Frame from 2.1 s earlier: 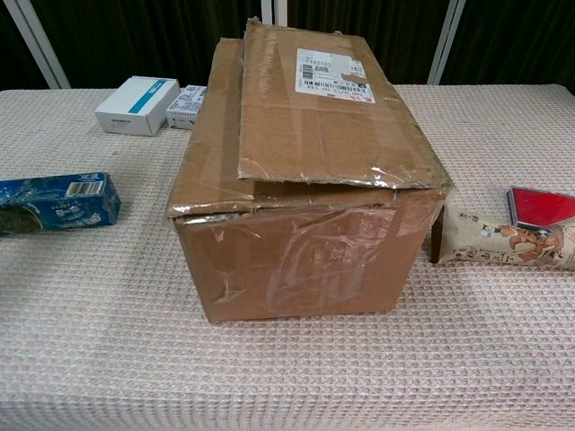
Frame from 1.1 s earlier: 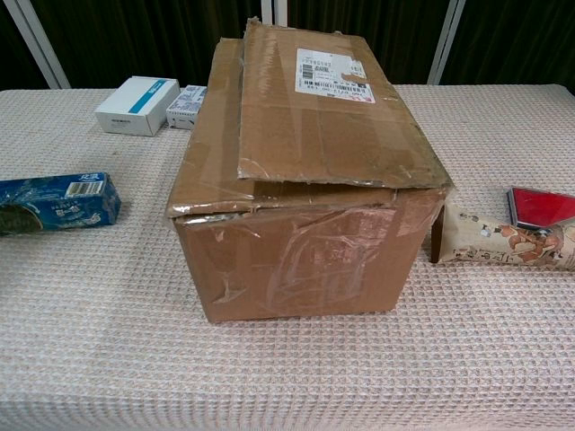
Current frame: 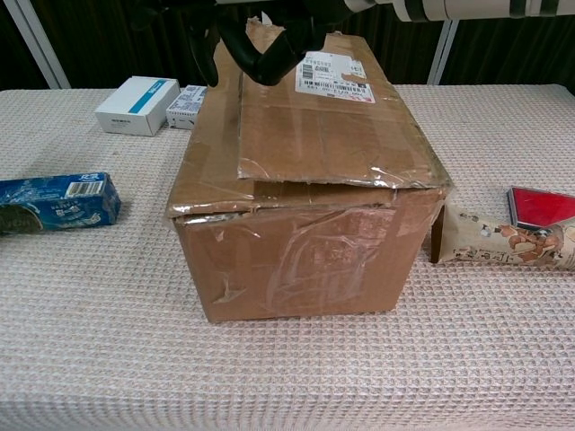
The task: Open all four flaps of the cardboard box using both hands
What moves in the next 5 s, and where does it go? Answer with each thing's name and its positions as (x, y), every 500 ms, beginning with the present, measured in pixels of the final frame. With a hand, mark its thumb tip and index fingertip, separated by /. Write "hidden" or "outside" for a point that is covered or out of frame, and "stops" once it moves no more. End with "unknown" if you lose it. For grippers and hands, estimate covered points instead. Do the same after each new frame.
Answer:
brown cardboard box: (305, 175) (310, 174) (325, 170) (317, 169) (328, 167) (330, 178) (329, 180) (329, 180) (329, 180) (327, 179) (319, 175)
left black robot hand: outside outside outside outside outside outside (41, 35)/(36, 0) outside (459, 41)/(464, 10) (408, 90)/(451, 43) (394, 48)/(445, 2)
right black robot hand: (222, 22)/(137, 25) (234, 36)/(152, 41) outside outside outside outside outside outside outside outside outside

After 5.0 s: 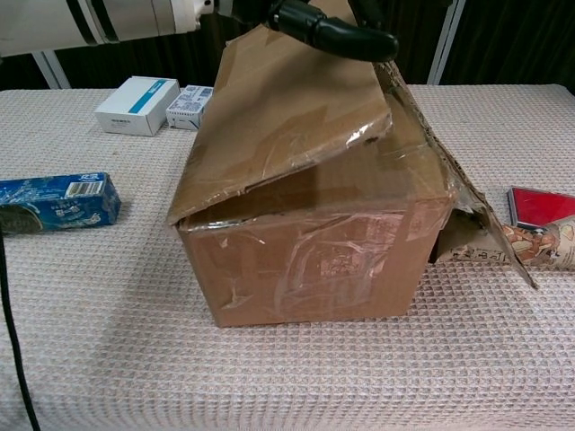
brown cardboard box: (319, 175) (304, 174) (255, 167) (257, 175) (259, 177) (259, 177) (258, 176) (256, 171) stops
left black robot hand: (394, 48)/(445, 2) outside outside outside outside (202, 75)/(206, 8) (258, 91)/(256, 22) (247, 83)/(256, 22) outside outside outside

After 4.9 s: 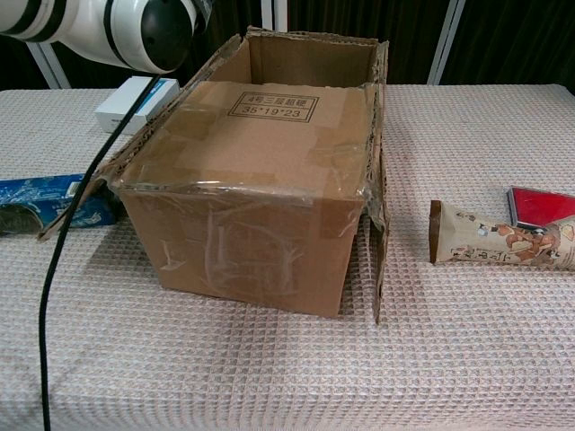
brown cardboard box: (255, 171) (255, 171) (255, 171) (255, 171) (255, 171) (254, 171) (251, 174) (246, 169) (244, 169) (244, 172) (250, 187)
right black robot hand: outside outside outside (408, 38)/(369, 9) (325, 65)/(296, 33) (291, 96)/(272, 62) (271, 71)/(250, 36) outside outside outside outside

